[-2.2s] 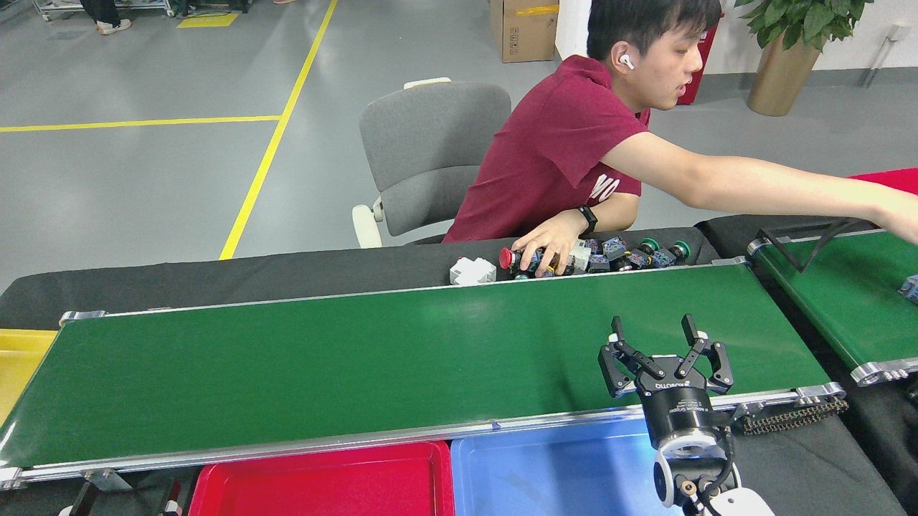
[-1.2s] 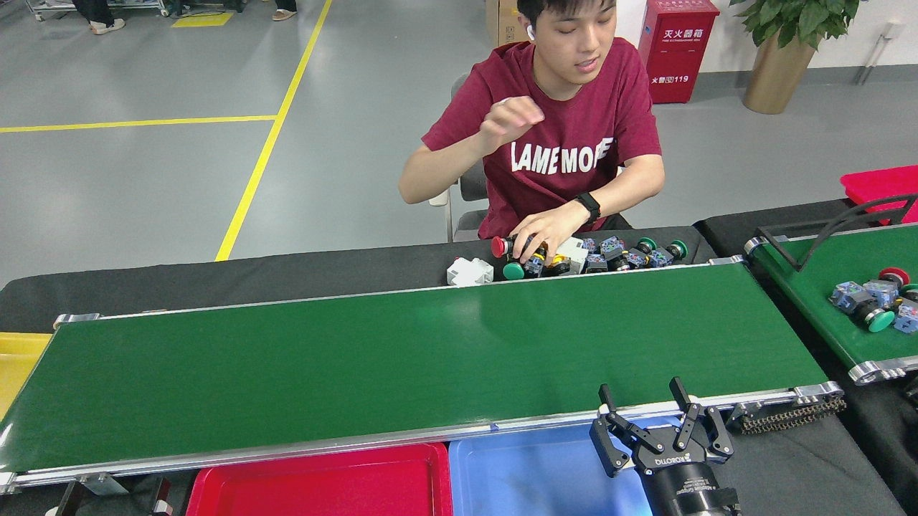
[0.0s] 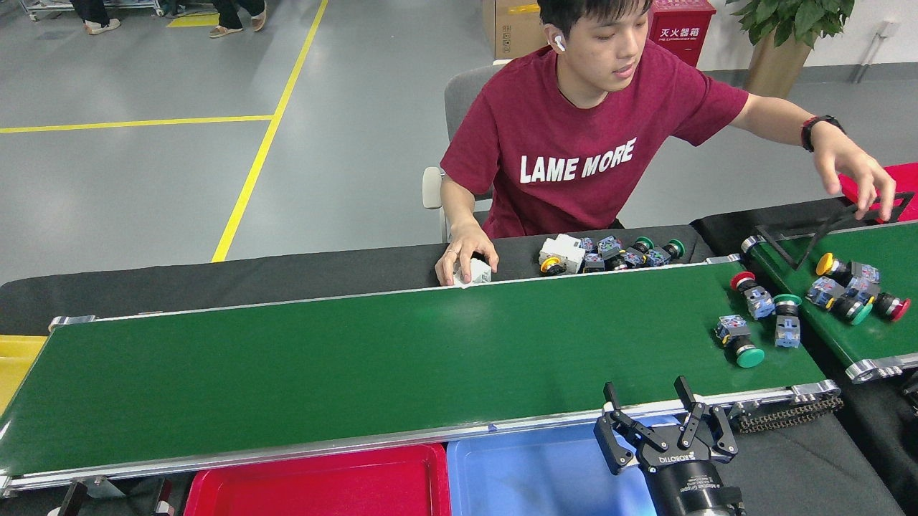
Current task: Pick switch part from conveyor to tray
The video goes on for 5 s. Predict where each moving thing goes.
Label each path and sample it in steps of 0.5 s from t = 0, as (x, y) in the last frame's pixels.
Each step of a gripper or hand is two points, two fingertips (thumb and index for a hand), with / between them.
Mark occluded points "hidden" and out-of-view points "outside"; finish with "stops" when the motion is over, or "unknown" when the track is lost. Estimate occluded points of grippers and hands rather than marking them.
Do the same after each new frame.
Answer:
green push-button switch: (739, 341) (713, 344) (688, 346) (675, 335) (660, 323) (640, 310) (431, 392) (372, 501) (356, 513) stops
red push-button switch: (752, 295) (735, 301) (713, 305) (691, 308) (680, 298) (659, 294) (629, 298) (603, 300) (574, 302) (545, 304) (519, 306)
green push-button switch: (787, 321) (767, 324) (745, 328) (728, 322) (699, 315) (673, 314) (648, 317) (620, 318) (590, 320) (560, 323) (533, 325)
green push-button switch: (839, 301) (798, 328) (774, 334) (759, 338) (733, 341) (707, 341) (678, 345) (651, 348) (619, 349) (587, 352) (559, 353)
red push-button switch: (879, 300) (842, 306) (799, 333) (783, 338) (759, 341) (732, 343) (704, 347) (676, 348) (645, 351) (613, 353) (584, 354)
yellow push-button switch: (848, 271) (828, 277) (821, 296) (787, 313) (763, 315) (738, 318) (711, 320) (685, 322) (654, 324) (624, 326) (599, 327)
white circuit breaker: (470, 272) (591, 198) (849, 198) (886, 290) (877, 291) (844, 292) (804, 306) (775, 318) (746, 320) (717, 321) (691, 325)
white circuit breaker: (562, 254) (564, 254) (570, 255) (575, 255) (577, 255) (575, 254) (577, 254) (577, 255) (573, 255) (572, 248) (578, 239)
red push-button switch: (624, 262) (626, 262) (629, 262) (634, 264) (634, 264) (634, 264) (634, 264) (633, 262) (765, 244) (822, 269) (782, 318)
green push-button switch: (635, 252) (637, 252) (643, 254) (648, 255) (648, 255) (648, 255) (645, 255) (640, 254) (783, 243) (854, 265) (819, 302)
green push-button switch: (664, 254) (666, 254) (672, 255) (677, 257) (677, 257) (676, 257) (668, 257) (656, 257) (752, 250) (832, 261) (845, 282)
yellow push-button switch: (552, 265) (554, 265) (558, 265) (562, 267) (562, 267) (562, 267) (567, 267) (568, 267) (568, 266) (570, 264) (575, 262)
red push-button switch: (607, 249) (608, 249) (614, 251) (620, 252) (620, 252) (618, 252) (618, 251) (615, 252) (619, 258) stops
hand on the left: (495, 268)/(468, 280) (581, 172)/(586, 198) (580, 219)/(577, 243) (585, 234)/(577, 255) (588, 240)/(578, 259) (592, 245)/(581, 259) (594, 249)/(582, 262) (595, 248)/(585, 261) (587, 245)/(578, 258) (584, 239)/(575, 254) (591, 231)/(582, 248)
hand on the right: (835, 192)/(861, 216) (644, 179)/(644, 138) (827, 182)/(865, 191) (887, 233)/(915, 219) (833, 279)/(900, 287) (646, 223)/(666, 224) (632, 248)/(653, 267) (626, 242)/(649, 267) (748, 234)/(775, 250) (725, 238)/(746, 250) (596, 248)/(606, 261)
robot's left gripper: (85, 484)/(165, 480) (87, 485)/(166, 481) (99, 482)/(176, 481) (104, 479)/(180, 479) (104, 479)/(181, 480) (104, 481)/(181, 481) (104, 479)/(181, 480) (99, 480)/(176, 479) (96, 486)/(174, 484) (97, 489)/(175, 487) (103, 486)/(179, 485)
robot's right gripper: (675, 381)/(610, 387) (709, 369)/(644, 367) (729, 338)/(669, 330) (717, 330)/(660, 322) (660, 316)/(654, 315) (632, 304)/(626, 304) (422, 384)/(415, 389) (420, 416)/(373, 459) (626, 331)/(571, 352) (668, 420)/(610, 434) (601, 373)/(543, 382)

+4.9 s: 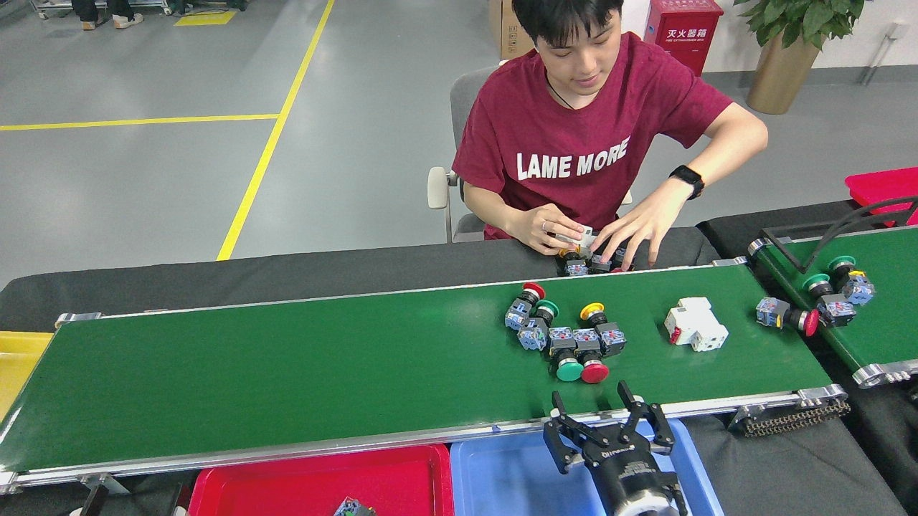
green push-button switch: (356, 513) (357, 512) (356, 512) (345, 513) (331, 514) stops
red push-button switch: (524, 305) (502, 307) (477, 310) (448, 312) (421, 314) (381, 318) (349, 321) (327, 322) (310, 324) (304, 323) (300, 348)
green push-button switch: (538, 325) (517, 323) (492, 330) (464, 333) (436, 335) (397, 339) (364, 341) (340, 342) (324, 338) (317, 336) (313, 365)
green push-button switch: (564, 354) (543, 349) (518, 354) (419, 479) (364, 513) (346, 515) (346, 515) (352, 515) stops
red push-button switch: (590, 355) (566, 350) (544, 355) (444, 475) (417, 492) stops
yellow push-button switch: (602, 328) (586, 324) (559, 327) (530, 329) (502, 331) (463, 335) (432, 337) (408, 339) (383, 340) (357, 343) (345, 350)
white circuit breaker: (696, 324) (675, 327) (647, 330) (620, 332) (591, 334) (551, 334) (519, 336) (496, 336) (473, 333) (462, 322) (505, 323)
white circuit breaker: (574, 238) (593, 241) (793, 197) (831, 280) (782, 310) (735, 311) (703, 312) (681, 317) (657, 319) (631, 322) (606, 325)
red push-button switch: (786, 315) (770, 328) (742, 330) (715, 332) (687, 334) (648, 333) (616, 334) (593, 337) (567, 340) (540, 342) (514, 346)
green push-button switch: (828, 300) (789, 310) (764, 315) (738, 319) (711, 320) (671, 319) (640, 320) (618, 323) (594, 326) (567, 328) (542, 332)
green push-button switch: (851, 281) (825, 286) (792, 296) (763, 302) (734, 305) (705, 311) (674, 315) (652, 319) (629, 320) (602, 323) (579, 326)
yellow push-button switch: (574, 262) (581, 262) (581, 262) (581, 262) (613, 259) (781, 220) (797, 282) (759, 315) (736, 319) (710, 320) (687, 325)
red push-button switch: (600, 262) (619, 265) (684, 243) (684, 238) (719, 166) (873, 252) (852, 287) (821, 298) (767, 304) (735, 311) (718, 314)
red push-button switch: (618, 261) (639, 264) (697, 238) (694, 231) (718, 158) (851, 234) (819, 264) (812, 280) (779, 292) (733, 289) (711, 291)
hand on the left: (585, 229)/(577, 247) (610, 235)/(600, 253) (802, 182)/(809, 206) (702, 217)/(693, 233) (641, 242)/(633, 255) (748, 181)/(756, 199) (624, 171)/(637, 201) (512, 225)/(501, 239) (491, 235)/(481, 245) (485, 236)/(471, 245) (480, 236)/(466, 245)
hand on the right: (592, 248)/(605, 259) (609, 249)/(609, 268) (666, 233)/(674, 247) (673, 218)/(677, 236) (699, 151)/(711, 163) (822, 209)/(853, 224) (725, 142)/(750, 146) (609, 224)/(615, 233) (584, 222)/(589, 232) (572, 216)/(577, 230) (565, 209)/(569, 225)
robot's left gripper: (103, 486)/(179, 485) (104, 486)/(180, 485) (104, 487)/(180, 486) (105, 487)/(181, 486) (225, 398)/(283, 424) (296, 357)/(342, 388) (309, 336)/(356, 360) (303, 328)/(350, 348) (297, 324)/(343, 339) (318, 329)/(323, 331) (304, 333)/(308, 335)
robot's right gripper: (616, 385)/(557, 395) (573, 340)/(534, 343) (524, 339)/(516, 341) (421, 469)/outside (495, 392)/(449, 424) (657, 378)/(604, 387) (625, 379)/(571, 388) (538, 325)/(488, 336) (515, 330)/(474, 340) (471, 326)/(469, 327) (537, 338)/(534, 340)

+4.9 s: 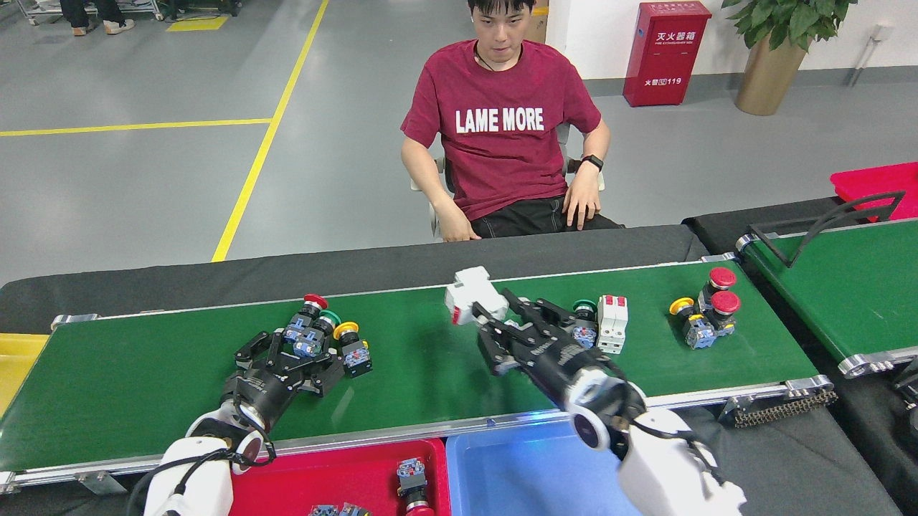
red push-button switch: (304, 320) (288, 450) (294, 504) (345, 482) stops
green push-button switch: (316, 334) (304, 472) (332, 492) (293, 497) stops
yellow push-button switch: (351, 348) (324, 354) (297, 358) (269, 361) (232, 364) (208, 362) (212, 377) (248, 475) (257, 515) (265, 515) hidden
white circuit breaker: (475, 297) (611, 414) (647, 476) (656, 487) stops
white circuit breaker: (611, 324) (589, 329) (564, 332) (537, 337) (501, 338) (478, 337) (473, 333) (535, 342) (674, 448) (638, 490) (597, 509)
red push-button switch: (519, 345) (494, 350) (470, 354) (441, 358) (405, 361) (379, 361) (352, 363) (323, 366) (290, 372) (264, 375) (234, 379)
green push-button switch: (548, 331) (523, 335) (498, 338) (471, 342) (437, 345) (412, 346) (384, 348) (357, 352) (324, 356) (299, 359) (270, 362)
green push-button switch: (584, 325) (560, 329) (537, 334) (510, 337) (473, 340) (452, 331) (427, 323) (400, 326) (371, 330) (346, 332) (319, 336)
yellow push-button switch: (691, 324) (670, 327) (647, 331) (621, 336) (587, 338) (563, 340) (536, 342) (509, 346) (480, 349) (455, 352) (427, 354)
red push-button switch: (721, 312) (705, 317) (685, 321) (657, 325) (621, 328) (597, 331) (569, 333) (544, 336) (513, 340) (488, 343) (458, 346)
red push-button switch: (716, 291) (696, 293) (675, 297) (650, 302) (615, 304) (593, 306) (567, 309) (544, 311) (513, 314) (488, 317) (459, 319)
robot's left gripper: (315, 326)/(319, 327) (286, 451)/(301, 469) (248, 465)/(296, 510) (98, 464)/(172, 461) (187, 394)/(249, 395) (186, 370)/(245, 365) (210, 358)/(212, 357) (220, 473)/(272, 510) (161, 482)/(227, 490) (192, 406)/(259, 412) (195, 399)/(260, 399)
robot's right gripper: (500, 306)/(497, 308) (646, 427)/(643, 430) (689, 442)/(658, 473) (692, 345)/(643, 353) (616, 385)/(566, 398) (500, 348)/(453, 363) (459, 334)/(458, 335) (527, 345)/(525, 346) (674, 446)/(664, 456) (669, 409)/(640, 433) (684, 364)/(653, 383)

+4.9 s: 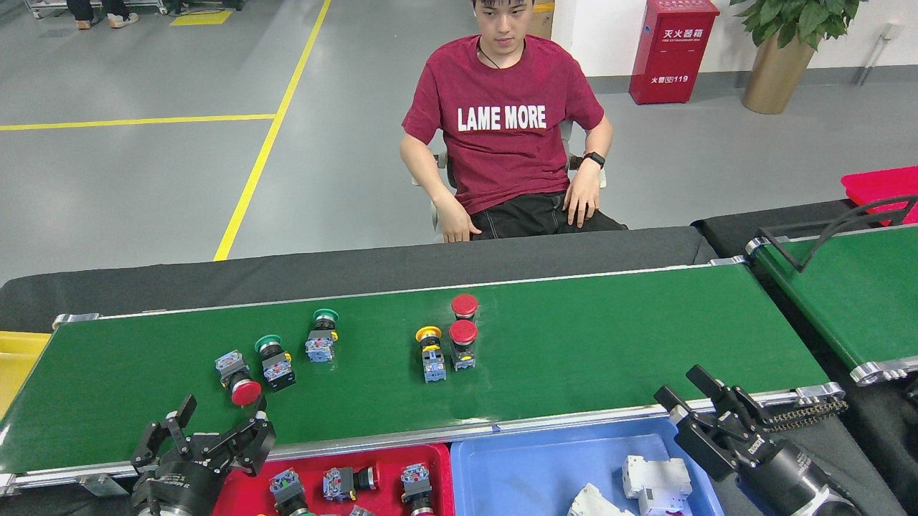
red push-button switch: (238, 378) (208, 380) (173, 373) (139, 364) (211, 428) (261, 481) (270, 494) stops
green push-button switch: (274, 361) (245, 364) (208, 368) (171, 364) (230, 450) (290, 504) (307, 513) stops
green push-button switch: (323, 335) (294, 338) (259, 342) (229, 345) (212, 345) (190, 348) (161, 352) (130, 356) (97, 361) (70, 363) (43, 366)
yellow push-button switch: (432, 354) (401, 357) (365, 360) (334, 364) (305, 367) (273, 371) (243, 375) (210, 379) (176, 383) (150, 385) (137, 380)
red push-button switch: (462, 345) (431, 348) (395, 351) (363, 354) (334, 358) (302, 363) (271, 366) (239, 370) (207, 370) (181, 371) (157, 370)
red push-button switch: (463, 318) (434, 321) (401, 323) (370, 326) (342, 330) (313, 334) (283, 337) (252, 341) (219, 344) (193, 347) (167, 347)
robot's left gripper: (195, 398)/(260, 399) (191, 383)/(253, 379) (170, 381)/(231, 373) (154, 361)/(167, 358) (198, 369)/(212, 371) (260, 495)/outside (73, 497)/(150, 491) (157, 402)/(222, 413) (136, 393)/(197, 399) (140, 392)/(198, 395) (139, 370)/(193, 368)
robot's right gripper: (686, 371)/(657, 389) (679, 357)/(633, 364) (656, 337)/(603, 341) (658, 384)/(603, 393) (669, 403)/(609, 412) stops

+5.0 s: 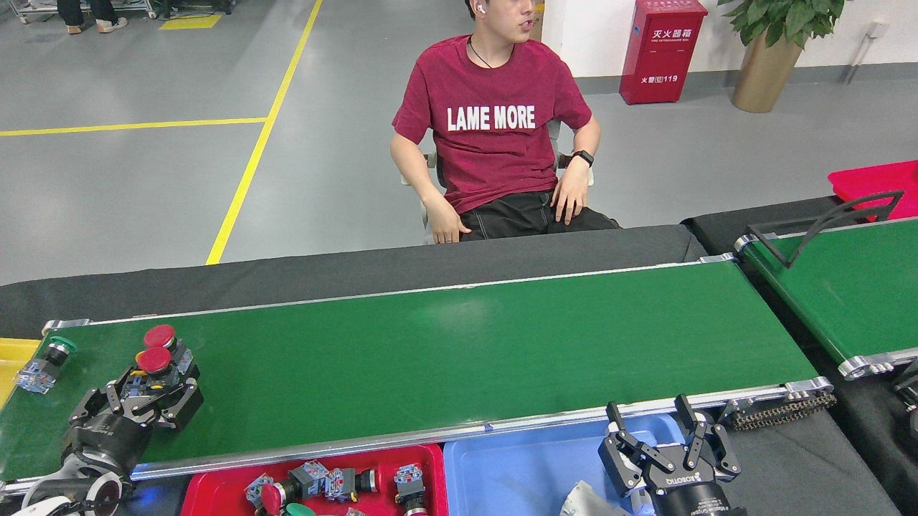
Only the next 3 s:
green push-button switch: (44, 365) (15, 372) (5, 378) (7, 379) (7, 379) (11, 371) (42, 321)
yellow push-button switch: (138, 381) (129, 366) (134, 350) (220, 444) (291, 493) (297, 497) (297, 497)
red push-button switch: (158, 371) (144, 355) (143, 344) (214, 444) (265, 505) (281, 489) (281, 489)
red push-button switch: (168, 348) (154, 334) (160, 321) (240, 424) (323, 494) (350, 509) (350, 509)
hand on the left: (470, 231)/(456, 245) (476, 232)/(466, 243) (476, 236)/(467, 246) outside (347, 251)/(334, 262) (29, 301)/(4, 318) (62, 331)/(26, 340)
hand on the right: (552, 205)/(559, 221) (537, 227)/(543, 235) outside outside outside outside outside
robot's left gripper: (138, 370)/(195, 369) (138, 358)/(160, 353) (154, 332)/(160, 330) (274, 500)/(284, 508) (244, 498)/outside (41, 493)/(115, 489) (6, 502)/(92, 500)

